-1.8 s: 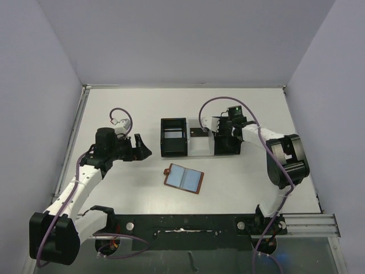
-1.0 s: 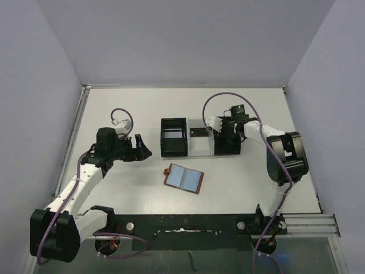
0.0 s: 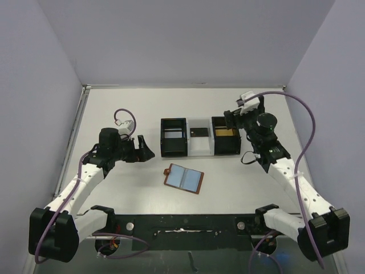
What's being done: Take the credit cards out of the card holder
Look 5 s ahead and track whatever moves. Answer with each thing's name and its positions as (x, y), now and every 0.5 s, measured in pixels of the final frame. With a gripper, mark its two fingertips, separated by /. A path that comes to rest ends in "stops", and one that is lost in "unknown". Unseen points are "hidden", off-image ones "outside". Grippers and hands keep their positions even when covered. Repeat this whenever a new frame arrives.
brown card holder with blue sleeves: (184, 179) (184, 179) (184, 179) (183, 179) (181, 179) (177, 179) (176, 179) (173, 178) stops
robot's left gripper: (142, 155)/(154, 155) (152, 159)/(163, 160) (167, 176)/(176, 177) (173, 176)/(177, 177) (174, 180)/(176, 180) (175, 182)/(176, 182) (176, 182)/(177, 182) (176, 181)/(177, 181) (169, 177)/(172, 177) (162, 177)/(168, 177) (162, 179)/(168, 179)
robot's right gripper: (226, 110)/(246, 102) (214, 141)/(226, 145) (194, 171)/(201, 175) (194, 175)/(201, 178) (193, 177)/(196, 178) (188, 174)/(188, 174) (180, 173)/(181, 173) (181, 173)/(183, 174) (186, 175)/(192, 177) (182, 174)/(187, 176) (180, 176)/(183, 177)

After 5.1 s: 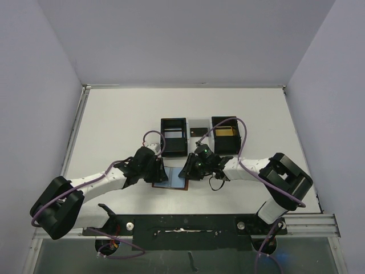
brown card holder with blue sleeves: (171, 178) (172, 178) (177, 179) (181, 179) (189, 180) (197, 182) (195, 182) (194, 182) (192, 181) (190, 180) (188, 179)
robot's left gripper: (163, 179)/(168, 179) (162, 179)/(168, 179) (160, 180)/(168, 180) (164, 182)/(165, 182) (165, 182)/(165, 182) (167, 179)/(167, 179) (170, 178)/(173, 178) (179, 184)/(184, 185) (188, 179)/(189, 179) (170, 170)/(179, 171) (136, 153)/(150, 148)
robot's right gripper: (179, 176)/(182, 177) (176, 176)/(176, 176) (183, 178)/(183, 178) (184, 177)/(186, 178) (188, 178)/(195, 180) (194, 179)/(208, 182) (202, 180)/(212, 182) (205, 184)/(207, 184) (199, 182)/(201, 182) (199, 179)/(205, 181) (218, 146)/(237, 152)

